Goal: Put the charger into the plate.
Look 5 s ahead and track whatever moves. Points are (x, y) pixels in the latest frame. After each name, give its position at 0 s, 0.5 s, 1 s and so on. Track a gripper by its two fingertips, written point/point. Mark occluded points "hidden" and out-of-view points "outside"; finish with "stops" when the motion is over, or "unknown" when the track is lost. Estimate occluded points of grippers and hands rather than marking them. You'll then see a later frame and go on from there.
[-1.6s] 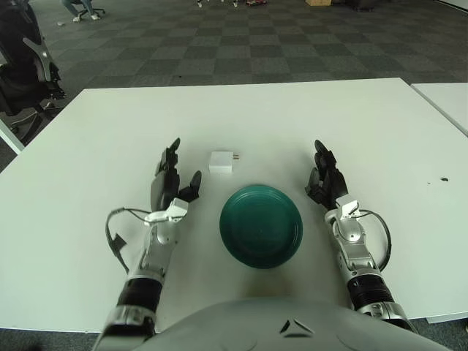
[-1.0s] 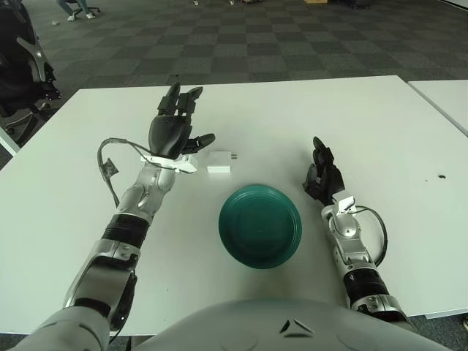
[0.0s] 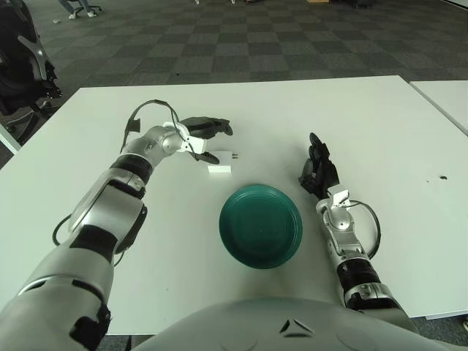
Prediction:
white charger: (222, 162) (222, 162) (222, 161) (222, 160) (223, 158) (223, 156) (222, 154) (221, 154) (219, 151) (230, 133) (240, 136)
left gripper: (218, 162)/(232, 134) (219, 167)/(229, 140) (221, 170)/(228, 146) (224, 170)/(229, 146) (227, 168)/(231, 144) (229, 166)/(230, 143) (230, 164)/(229, 141) (227, 165)/(229, 143) (223, 163)/(228, 139) (234, 147)/(243, 120) (241, 153)/(257, 125)
right gripper: (309, 159)/(312, 133) (309, 158)/(312, 132) (309, 157)/(313, 131) (310, 157)/(314, 131) (311, 157)/(315, 132) (311, 158)/(314, 132) (311, 158)/(313, 133) (313, 159)/(314, 134) (314, 158)/(315, 133) (316, 157)/(317, 133) (318, 156)/(320, 133)

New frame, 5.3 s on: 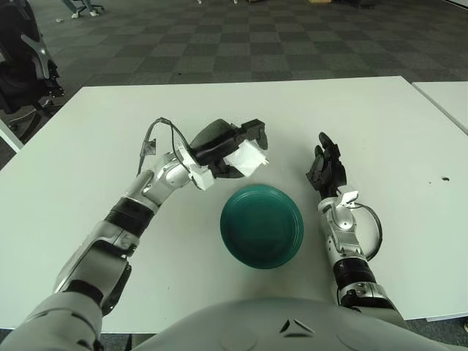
white charger: (246, 157) (252, 190) (250, 202) (248, 208) (253, 206) (260, 214) (265, 217) stops
left gripper: (243, 175)/(265, 148) (244, 205)/(273, 185) (241, 216)/(270, 199) (238, 222)/(268, 206) (244, 222)/(273, 203) (250, 225)/(291, 194) (255, 226)/(306, 178) (259, 208)/(294, 145) (236, 161)/(238, 108) (200, 159)/(188, 122) (189, 173)/(171, 140)
right gripper: (319, 156)/(321, 133) (315, 156)/(318, 133) (312, 157)/(315, 132) (310, 158)/(311, 133) (310, 159)/(310, 133) (308, 159)/(306, 133) (308, 158)/(311, 130) (304, 159)/(308, 129) (302, 159)/(305, 129) (303, 160)/(305, 131) (307, 160)/(307, 133)

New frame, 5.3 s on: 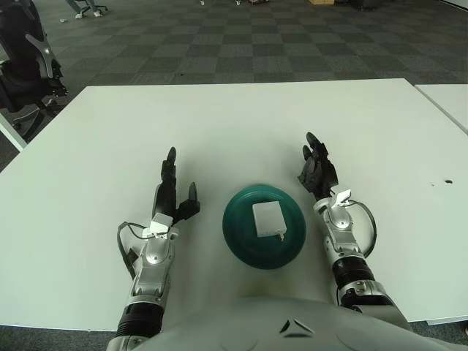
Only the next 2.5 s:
left gripper: (193, 183)/(173, 148) (202, 190)/(185, 151) (206, 198)/(192, 156) (205, 200)/(193, 159) stops
right gripper: (309, 159)/(309, 133) (320, 160)/(324, 134) (330, 165)/(337, 137) (331, 175)/(336, 145) (324, 183)/(329, 151) (319, 186)/(322, 152)

